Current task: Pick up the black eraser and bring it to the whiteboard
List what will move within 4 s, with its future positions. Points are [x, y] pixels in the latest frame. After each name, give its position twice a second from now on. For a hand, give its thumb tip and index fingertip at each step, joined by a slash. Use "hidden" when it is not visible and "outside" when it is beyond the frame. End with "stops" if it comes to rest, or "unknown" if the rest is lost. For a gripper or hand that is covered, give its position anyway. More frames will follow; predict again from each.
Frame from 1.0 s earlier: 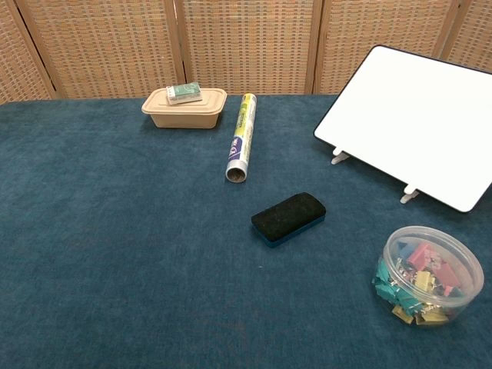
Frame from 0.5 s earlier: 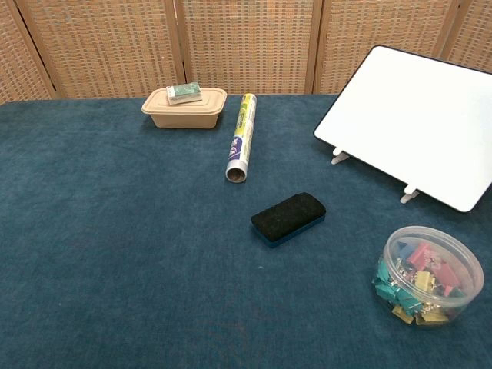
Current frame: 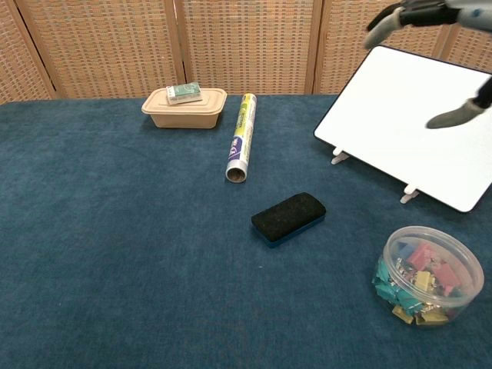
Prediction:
black eraser with blue base: [288, 219] [288, 219] [288, 219] [298, 223] [290, 175] [371, 111] [430, 115] [442, 119] [442, 119]
silver five-fingered robot hand: [428, 125]/[367, 46] [318, 206]/[258, 155] [306, 239]/[251, 204] [304, 242]/[272, 216] [294, 196]/[265, 165] [377, 131]/[348, 107] [436, 136]/[405, 115] [456, 138]/[386, 103] [477, 98]/[395, 36]

